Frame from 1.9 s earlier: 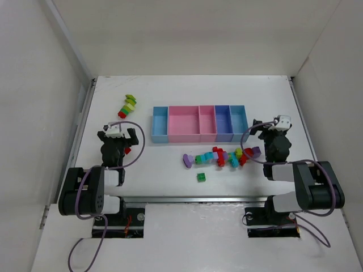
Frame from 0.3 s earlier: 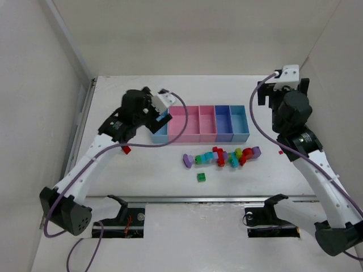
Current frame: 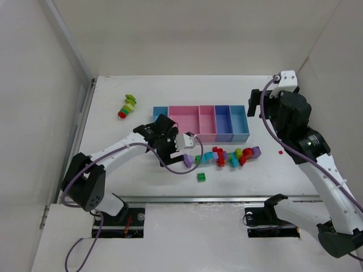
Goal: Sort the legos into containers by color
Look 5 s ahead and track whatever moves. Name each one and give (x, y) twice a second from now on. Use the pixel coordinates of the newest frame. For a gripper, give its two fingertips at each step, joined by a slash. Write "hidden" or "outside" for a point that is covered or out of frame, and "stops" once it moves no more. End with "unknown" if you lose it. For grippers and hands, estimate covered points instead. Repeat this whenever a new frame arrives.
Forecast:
purple oval lego: (187, 161) (187, 161) hidden hidden hidden (190, 111) (190, 110) (188, 109) (180, 107) (184, 104) (186, 102)
lavender lego brick: (191, 159) (191, 161) (192, 160) hidden hidden (195, 112) (195, 112) (198, 111) (221, 99) hidden (225, 130)
robot's left gripper: (168, 144)/(172, 163) (183, 156)/(187, 174) (183, 155)/(191, 170) (184, 158)/(189, 168) (182, 124)/(187, 137) (189, 110)/(195, 123) (189, 109)/(196, 122) (188, 108)/(195, 121) (177, 112)/(185, 123) (178, 117)/(186, 127) (179, 114)/(187, 125)
robot's right gripper: (251, 99)/(275, 97) (247, 114)/(270, 113) (250, 116)/(273, 115) (250, 117)/(274, 114) (229, 108)/(250, 101) (197, 114)/(209, 105) (191, 119)/(199, 112) (193, 117)/(196, 113) (218, 102)/(223, 100) (225, 120)/(231, 119) (221, 120)/(232, 120)

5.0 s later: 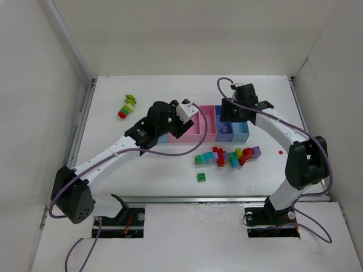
purple oval lego: (186, 102) hidden hidden (223, 117) (223, 119) (222, 122) (222, 123) (222, 123) (222, 123) hidden hidden
teal lego block: (207, 157) (207, 157) (207, 157) (207, 157) (207, 157) (207, 158) (207, 158) (208, 157) (209, 149) (208, 142) (205, 138)
lavender lego brick: (215, 155) (215, 155) (215, 155) (215, 155) (215, 155) (215, 155) (215, 155) (215, 156) (217, 149) (216, 142) hidden
long red lego brick: (221, 159) (221, 159) (221, 159) (221, 159) (221, 159) (221, 159) (221, 159) (221, 159) (222, 153) (220, 146) hidden
green, teal, lime, red and purple lego stack: (244, 156) (244, 156) (244, 156) (244, 156) (244, 156) (244, 156) (244, 156) (245, 157) (244, 161) stops
robot's left gripper: (179, 114)/(187, 125) (206, 105)/(212, 115) (220, 113)/(224, 123) (220, 111)/(227, 125) (211, 121)/(212, 132) (204, 132)/(204, 141) (202, 155)/(199, 168) (200, 157)/(199, 163) (200, 148)/(200, 154) (201, 142)/(200, 148) (198, 138)/(197, 144)
robot's right gripper: (220, 120)/(232, 119) (245, 99)/(261, 102) (253, 106)/(270, 108) (254, 107)/(272, 108) (247, 126)/(264, 127) (244, 126)/(260, 126) (243, 126)/(259, 126) (242, 127)/(258, 127) (230, 136)/(241, 126) (216, 142)/(220, 126) (205, 147)/(206, 130)

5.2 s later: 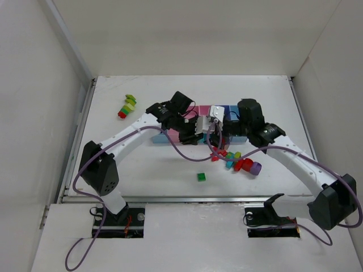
teal lego block: (203, 137) (203, 135) (203, 134) (202, 133) (202, 134) (201, 134) (199, 134) (196, 133) (194, 130) hidden hidden
lavender lego brick: hidden hidden (211, 133) (211, 133) (210, 133) (209, 134) (207, 134) (204, 132) (202, 128) (202, 120) (205, 115)
long red lego brick: hidden hidden (216, 136) (215, 137) (214, 137) (213, 139) (210, 139) (207, 136) (207, 132) (208, 123) (211, 117)
robot's left gripper: (199, 138)/(198, 144) (197, 137)/(197, 143) (195, 132)/(195, 138) (191, 131)/(191, 137) (192, 133)/(191, 139) (191, 133)/(191, 140) (191, 132)/(190, 139) (185, 134)/(185, 140) (184, 130)/(185, 136) (184, 129)/(185, 135) (187, 112)/(189, 119)
robot's right gripper: (203, 141)/(206, 125) (204, 140)/(207, 123) (216, 130)/(225, 113) (223, 145)/(227, 129) (219, 144)/(222, 130) (217, 142)/(218, 135) (220, 142)/(221, 135) (226, 134)/(229, 127) (223, 121)/(228, 116) (219, 114)/(232, 101) (213, 128)/(220, 114)

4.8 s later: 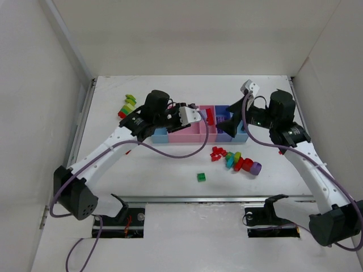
teal lego block: hidden (199, 118) hidden hidden hidden hidden hidden (187, 122) (191, 125) (192, 125) (200, 122)
lavender lego brick: (204, 114) (206, 116) (203, 116) (198, 115) (191, 113) hidden hidden (194, 120) hidden hidden hidden
long red lego brick: (210, 117) (212, 119) (217, 116) (223, 111) (225, 108) (216, 115) (207, 123) (208, 125) stops
robot's left gripper: (185, 116)/(186, 123) (188, 115)/(189, 122) (187, 116)/(188, 123) (182, 122)/(183, 129) (170, 120)/(174, 126) (168, 124)/(172, 129) (168, 125)/(172, 130) (173, 124)/(176, 131) (180, 125)/(182, 132) stops
robot's right gripper: (216, 124)/(225, 109) (210, 129)/(213, 117) (210, 126)/(211, 121) (221, 120)/(222, 117) (221, 111)/(227, 111) (208, 114)/(214, 115) (201, 116)/(214, 117) (200, 107)/(211, 99) (193, 125)/(194, 116) (196, 126)/(195, 119) (198, 125)/(198, 122)

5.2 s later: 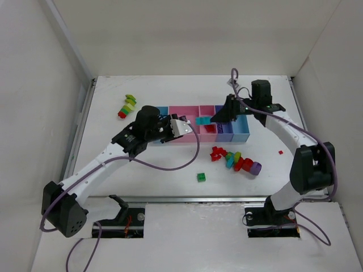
teal lego block: (203, 121) (211, 115) (212, 115) (214, 114) (214, 114) stops
robot's left gripper: (177, 124)/(179, 131) (177, 131)/(179, 138) (183, 135)/(183, 141) (167, 117)/(171, 120) (169, 116)/(173, 120) (174, 118)/(177, 122) (168, 115)/(172, 119) (169, 115)/(173, 119) (167, 115)/(170, 119) (159, 118)/(162, 122) (157, 116)/(166, 125)
robot's right gripper: (210, 120)/(212, 118) (216, 115)/(220, 115) (221, 112)/(224, 110) (221, 113)/(224, 112) (221, 113)/(225, 112) (221, 114)/(225, 112) (222, 114)/(225, 113) stops

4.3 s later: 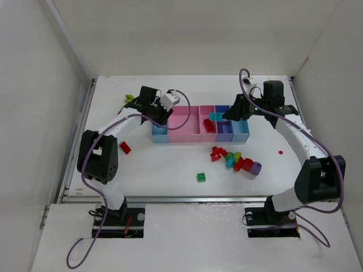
teal lego block: (216, 117) (214, 117) (211, 116) (206, 117) hidden hidden hidden hidden hidden hidden hidden
robot's left gripper: (162, 118)/(166, 122) (158, 116)/(165, 125) (155, 104)/(165, 117) (191, 106)/(195, 130) (197, 112)/(200, 133) (197, 119)/(199, 126) (189, 122)/(190, 129) (185, 125)/(187, 131) (186, 127)/(188, 133) (194, 122)/(194, 128) (199, 129)/(198, 136)
robot's right gripper: (223, 115)/(226, 114) (223, 116)/(226, 115) (223, 117)/(227, 116) (210, 117)/(213, 114) (201, 122)/(204, 119) (199, 121)/(202, 119) (214, 111)/(218, 110) (227, 117)/(233, 116) (220, 118)/(234, 117) (218, 122)/(225, 111) (199, 134)/(201, 120)

